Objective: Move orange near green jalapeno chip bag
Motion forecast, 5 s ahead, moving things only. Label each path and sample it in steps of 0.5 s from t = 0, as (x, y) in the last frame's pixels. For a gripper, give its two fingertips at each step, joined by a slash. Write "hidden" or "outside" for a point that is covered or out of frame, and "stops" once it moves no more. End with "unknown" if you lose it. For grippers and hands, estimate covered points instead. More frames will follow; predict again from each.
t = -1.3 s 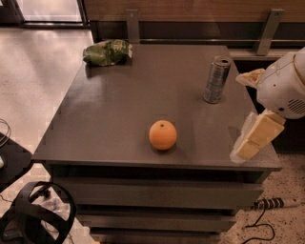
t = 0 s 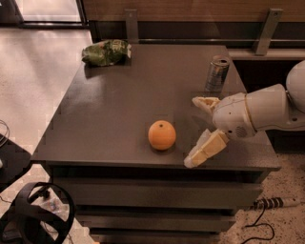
orange: (162, 135) (162, 135) (162, 135) (162, 135) (162, 135) (162, 135) (161, 134) (162, 129) (165, 116) (168, 102) (172, 78)
robot gripper: (193, 100)/(188, 164) (187, 100)/(183, 164) (180, 100)/(177, 163) (173, 100)/(172, 163) (166, 104)/(165, 161) (158, 112)/(158, 154) (154, 118)/(154, 147) (155, 115)/(155, 141) (158, 103)/(158, 128) (162, 90)/(161, 115) (166, 67)/(165, 91)

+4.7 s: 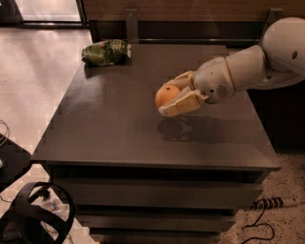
orange: (169, 98) (173, 69) (181, 43) (185, 28) (187, 23) (176, 23) (163, 26) (161, 23) (160, 20) (155, 23) (153, 32)
robot gripper: (163, 86)/(162, 111) (168, 58)/(166, 81) (175, 34)/(173, 55) (181, 18)/(175, 40) (183, 12)/(176, 35) (173, 13)/(167, 33) (160, 18)/(155, 36) (158, 15)/(153, 33) (156, 11)/(152, 29) (151, 17)/(146, 33) (149, 26)/(145, 41)

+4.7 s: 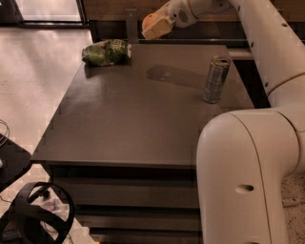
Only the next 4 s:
orange: (153, 25) (153, 36) (153, 46) (152, 52) (150, 58) (149, 59) (148, 61) stops
robot gripper: (149, 19)/(144, 35) (149, 30)/(145, 44) (148, 41)/(145, 53) (147, 46)/(143, 59) (145, 52)/(142, 64) (144, 54)/(141, 66) (143, 56)/(140, 67) (142, 56)/(138, 68) (141, 56)/(137, 68)

